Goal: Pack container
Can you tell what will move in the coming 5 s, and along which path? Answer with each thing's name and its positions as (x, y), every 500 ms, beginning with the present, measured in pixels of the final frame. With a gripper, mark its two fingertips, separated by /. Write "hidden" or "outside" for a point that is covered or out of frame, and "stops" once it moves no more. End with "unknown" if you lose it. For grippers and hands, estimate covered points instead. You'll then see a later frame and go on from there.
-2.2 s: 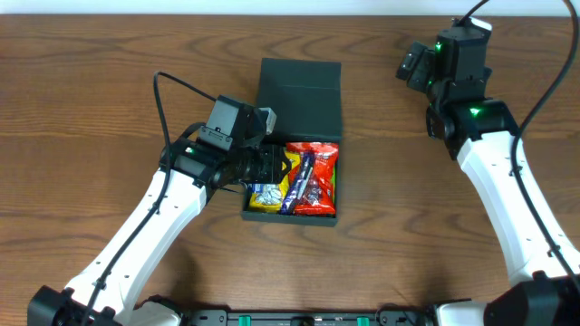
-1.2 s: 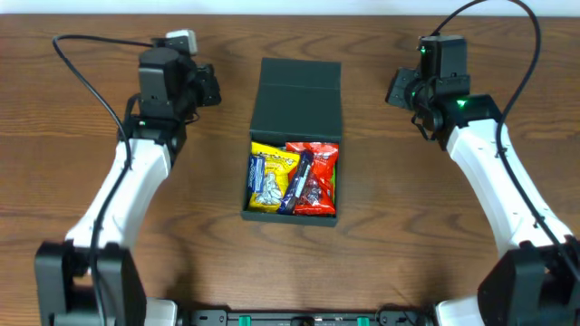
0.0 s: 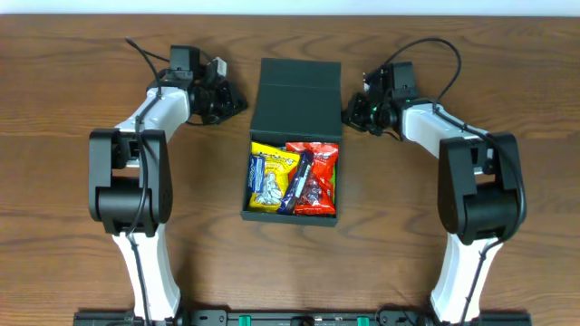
dark green box with hinged lid: (295, 142) (294, 137) (293, 133) (292, 128) (288, 174) (288, 175) (288, 178) (288, 180) (288, 180) (288, 180) (288, 174)
left gripper: (246, 102)/(245, 107) (244, 92)/(243, 97) (243, 82)/(242, 87) (241, 72)/(241, 77) (238, 94)/(237, 99) (248, 120)/(246, 124) (274, 164)/(270, 168) (283, 183)/(278, 188) stops
right gripper: (343, 114)/(344, 120) (345, 106)/(345, 111) (346, 97)/(346, 103) (347, 89)/(347, 94) (321, 112)/(321, 116) (334, 106)/(334, 110) (357, 108)/(357, 112) (347, 160)/(350, 169) (322, 210)/(328, 219) (317, 233)/(323, 234) (314, 222)/(319, 223)

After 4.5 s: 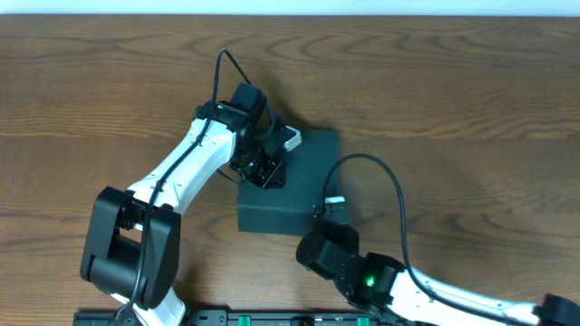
left gripper: (284, 183)/(279, 187) (284, 183)/(279, 187) (277, 177)/(272, 183) (249, 187)/(261, 203) (210, 208)/(251, 241) (208, 223)/(249, 256) (176, 213)/(220, 233) (120, 204)/(169, 199) (113, 216)/(157, 200) (118, 222)/(161, 205) (122, 225)/(165, 209)
right gripper: (317, 233)/(323, 234) (314, 222)/(319, 223) (311, 218)/(318, 218) (312, 221)/(332, 211) (315, 228)/(358, 201) (325, 242)/(367, 217) (334, 251)/(372, 229) stops

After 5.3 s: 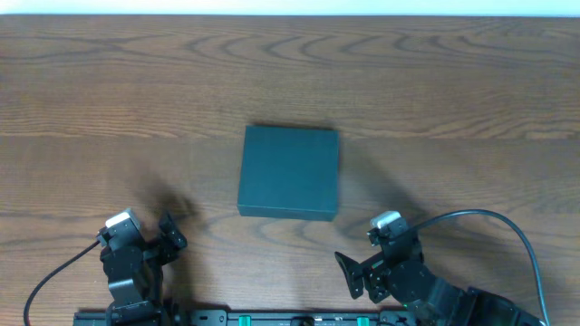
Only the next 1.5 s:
right gripper: (334, 252)/(372, 230) (341, 253)/(376, 232) (347, 250)/(383, 232) (352, 248)/(388, 231)

